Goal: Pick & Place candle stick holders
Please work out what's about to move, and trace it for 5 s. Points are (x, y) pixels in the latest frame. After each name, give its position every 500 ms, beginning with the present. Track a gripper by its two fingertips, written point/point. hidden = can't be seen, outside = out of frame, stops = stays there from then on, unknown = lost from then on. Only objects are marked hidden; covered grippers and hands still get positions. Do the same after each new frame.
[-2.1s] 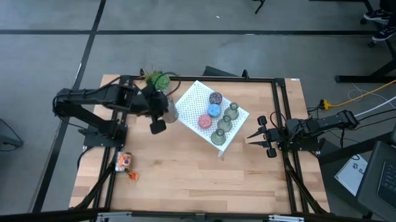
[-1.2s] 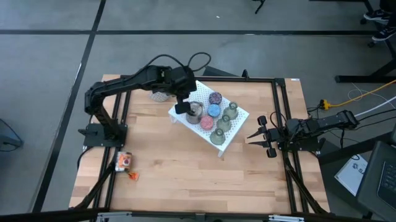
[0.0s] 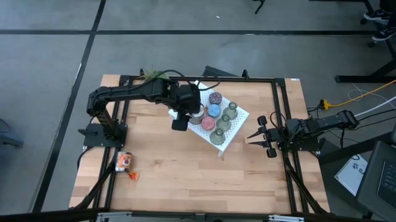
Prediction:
gray metal candle tin: (196, 114) hidden hidden hidden hidden (198, 94) stops
robot's left gripper: (193, 109)/(191, 118) (189, 109)/(189, 111) (192, 104)/(192, 104) (196, 97)/(196, 97) (199, 95)/(199, 96) (199, 94)/(198, 98) (173, 110)/(174, 114) (157, 142)/(158, 148) (133, 167)/(135, 176) (122, 172)/(123, 179) (124, 167)/(124, 173)

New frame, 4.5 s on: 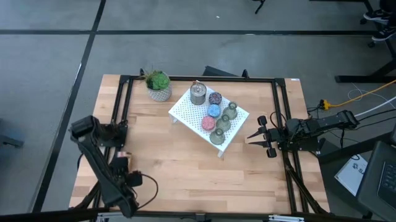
patterned tin with orange tassel: (124, 162) (124, 161) (124, 161) (127, 161) (128, 160) (128, 160) (128, 160) (137, 162) (149, 159) hidden hidden
robot's left gripper: (122, 172)/(123, 179) (124, 167)/(124, 173) (124, 168)/(123, 172) (127, 173)/(127, 173) (126, 171)/(126, 171) (128, 189)/(128, 189) (121, 171)/(121, 171) (118, 160)/(118, 160) (136, 157)/(136, 157) (167, 152)/(167, 152) (183, 131)/(182, 136)

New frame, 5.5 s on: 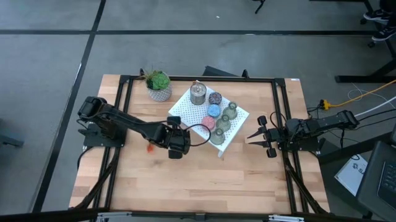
patterned tin with orange tassel: hidden (148, 120) (140, 110) (137, 103) hidden (137, 104) stops
robot's left gripper: (183, 135)/(183, 136) (167, 131)/(169, 136) (154, 125)/(160, 133) (142, 116)/(151, 123) (136, 96)/(144, 103) (135, 96)/(144, 105) (129, 98)/(138, 107) (124, 92)/(132, 99) (133, 100)/(140, 107) (130, 95)/(140, 104) (131, 97)/(141, 106)

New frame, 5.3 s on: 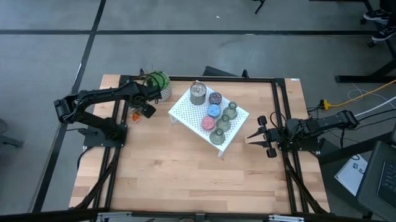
patterned tin with orange tassel: (137, 105) (136, 104) (136, 104) hidden hidden (142, 107) (146, 110) (148, 122) (148, 134) hidden (126, 181)
robot's left gripper: (133, 99)/(143, 108) (132, 100)/(142, 110) (130, 102)/(141, 112) (134, 106)/(144, 116) (135, 109)/(148, 116) (138, 105)/(152, 109) (140, 106)/(153, 110) (140, 119)/(154, 122) (142, 142)/(156, 143) (141, 157)/(154, 163) (122, 176)/(137, 182)

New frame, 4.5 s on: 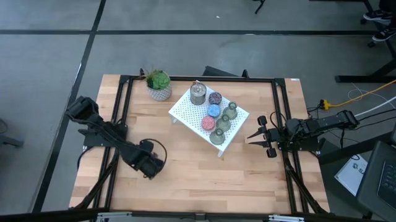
patterned tin with orange tassel: hidden (126, 181) (121, 190) (125, 189) (129, 187) (132, 186) (136, 186) (142, 186) stops
robot's left gripper: (141, 157)/(154, 163) (122, 176)/(137, 182) (114, 185)/(129, 192) (123, 185)/(137, 193) (123, 185)/(137, 194) (123, 186)/(138, 196) (123, 186)/(139, 195) (131, 179)/(147, 185) (147, 145)/(158, 156) (159, 151)/(156, 169) (159, 168)/(153, 186)

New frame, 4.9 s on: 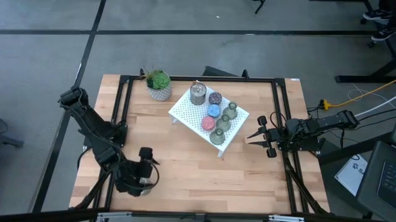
patterned tin with orange tassel: (142, 186) (142, 186) (142, 186) (142, 186) (142, 186) (143, 183) (146, 177) (155, 163) (165, 158) (165, 154) (165, 149)
robot's left gripper: (160, 165)/(155, 184) (157, 171)/(153, 190) (153, 178)/(146, 197) (150, 187)/(141, 206) (139, 191)/(127, 209) (140, 195)/(124, 208) (144, 182)/(137, 192) (161, 159)/(159, 168) (166, 161)/(164, 170) (166, 160)/(165, 167) (166, 156)/(166, 157)

